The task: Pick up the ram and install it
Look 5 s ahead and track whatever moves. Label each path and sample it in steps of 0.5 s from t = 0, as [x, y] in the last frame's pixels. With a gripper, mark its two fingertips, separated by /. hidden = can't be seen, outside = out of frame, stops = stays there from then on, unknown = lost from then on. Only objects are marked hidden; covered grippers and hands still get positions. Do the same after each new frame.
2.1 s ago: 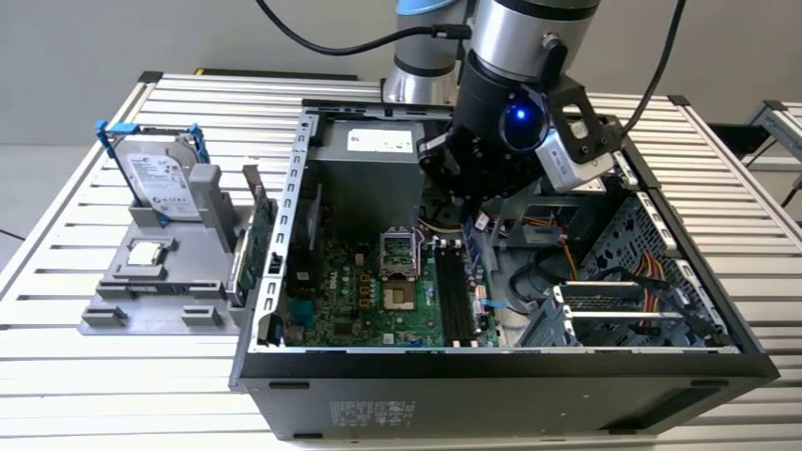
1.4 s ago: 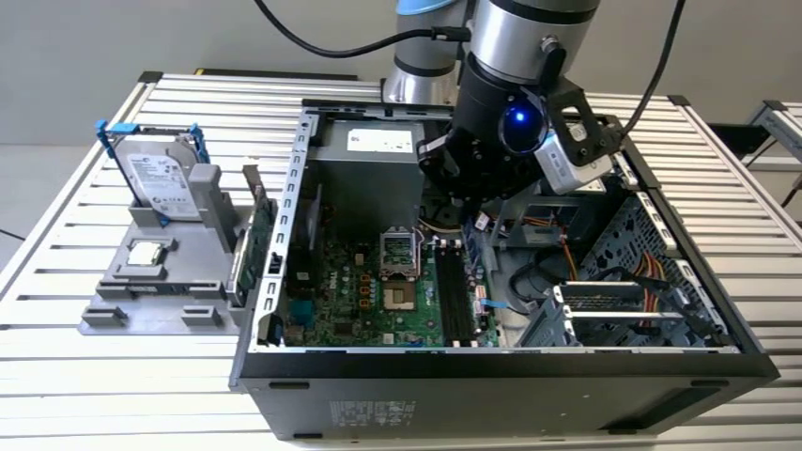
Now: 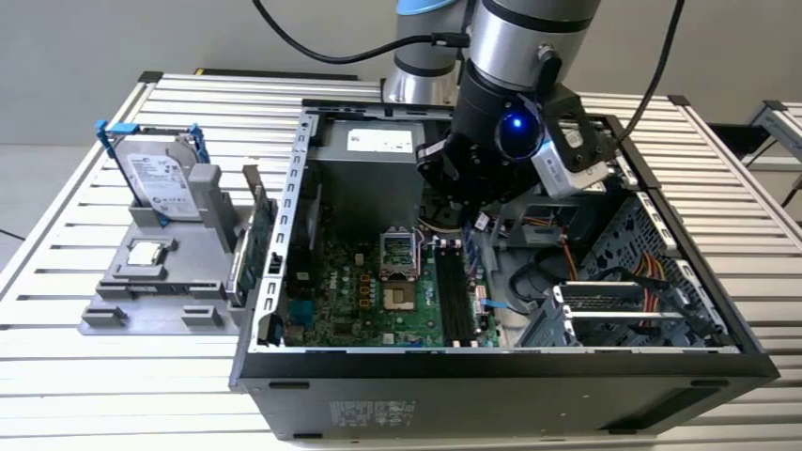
RAM stick: [467, 229] [467, 231] [466, 232] [465, 233] [465, 234] [465, 236] [465, 238] [465, 240] [466, 242] stops
gripper: [465, 222]/[465, 222] [464, 223]/[464, 223] [464, 226]/[464, 226] [463, 226]/[463, 226] [464, 227]/[464, 227] [464, 230]/[464, 230] [464, 232]/[464, 232] [464, 234]/[464, 234] [465, 235]/[465, 235] stops

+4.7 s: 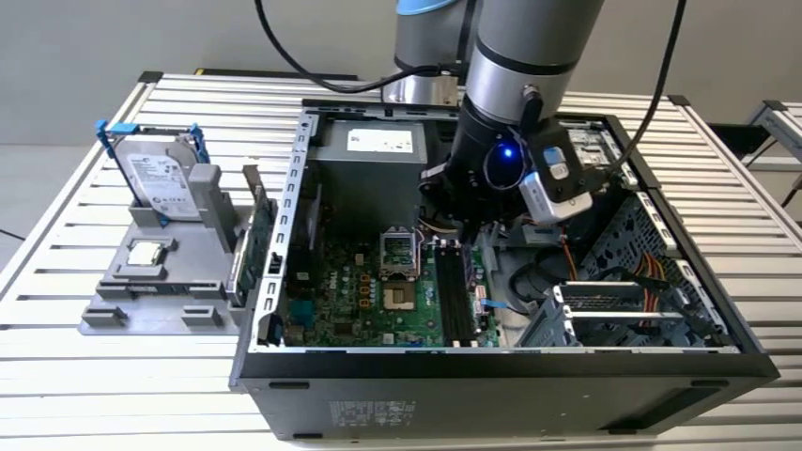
RAM stick: [466, 246] [467, 248] [468, 250] [469, 252] [470, 255] [471, 257] [471, 259] [472, 261] stops
gripper: [467, 238]/[467, 238] [468, 241]/[468, 241] [470, 243]/[470, 243] [471, 245]/[471, 245] [471, 247]/[471, 247] [471, 250]/[471, 250] [472, 253]/[472, 253] [472, 254]/[472, 254] stops

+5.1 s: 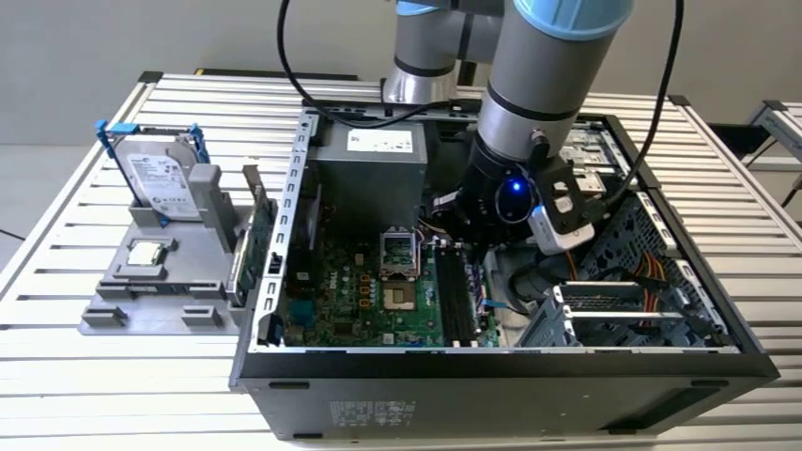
RAM stick: [474, 267] [474, 268] [474, 270] [474, 272] [474, 274] [474, 276] [474, 278] [474, 280] stops
gripper: [475, 258]/[475, 258] [475, 260]/[475, 260] [475, 262]/[475, 262] [475, 264]/[475, 264] [474, 267]/[474, 267] [475, 270]/[475, 270] [474, 273]/[474, 273] [474, 276]/[474, 276] stops

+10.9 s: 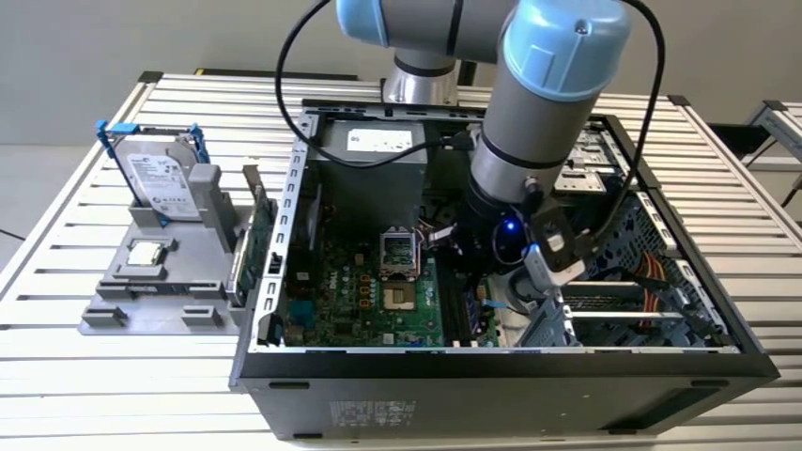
gripper: [469, 286]/[469, 286] [468, 286]/[468, 286] [468, 286]/[468, 286] [504, 281]/[437, 280] [507, 274]/[438, 273] [511, 267]/[440, 266] [474, 272]/[474, 272] stops

